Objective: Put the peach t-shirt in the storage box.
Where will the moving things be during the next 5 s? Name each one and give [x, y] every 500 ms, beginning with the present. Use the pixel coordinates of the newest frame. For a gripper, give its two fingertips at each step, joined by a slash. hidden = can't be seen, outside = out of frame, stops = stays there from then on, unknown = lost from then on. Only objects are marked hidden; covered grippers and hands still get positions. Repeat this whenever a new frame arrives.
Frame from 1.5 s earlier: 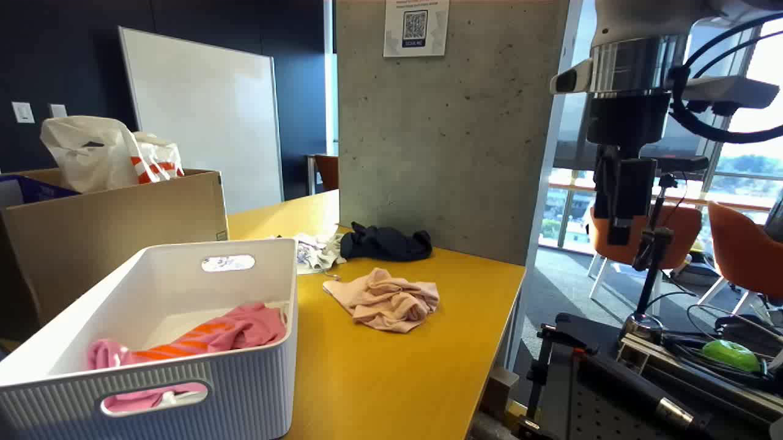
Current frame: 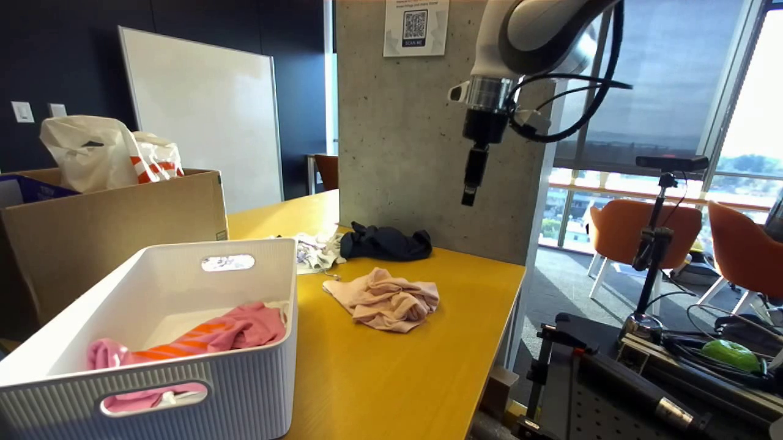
peach t-shirt: [385, 299] [385, 299] [385, 299] [385, 299] [385, 300] [383, 301] [383, 299] [356, 266] [310, 199] [267, 164] [251, 207]
gripper: [470, 193]/[467, 205] [458, 236]/[461, 250] [455, 242]/[462, 255] [429, 243]/[433, 257] [401, 270]/[404, 286] [389, 287]/[391, 299] [386, 289]/[387, 291] [359, 243]/[359, 245] [307, 151]/[306, 153] [257, 95]/[255, 98] [238, 158]/[237, 161]

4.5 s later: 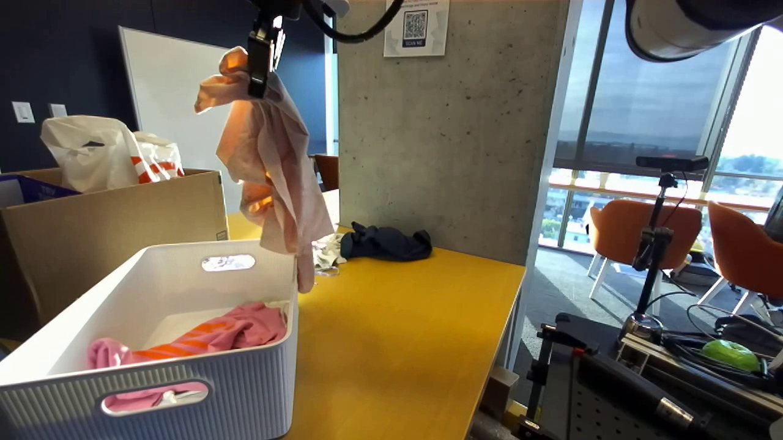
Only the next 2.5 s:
peach t-shirt: [268, 161] [252, 204] [246, 258] [242, 285] [239, 302] [239, 302]
gripper: [260, 95]/[258, 97] [238, 152]/[237, 155] [232, 236]/[232, 240] [239, 245]/[242, 254] [290, 184]/[293, 198] [354, 182]/[351, 189]

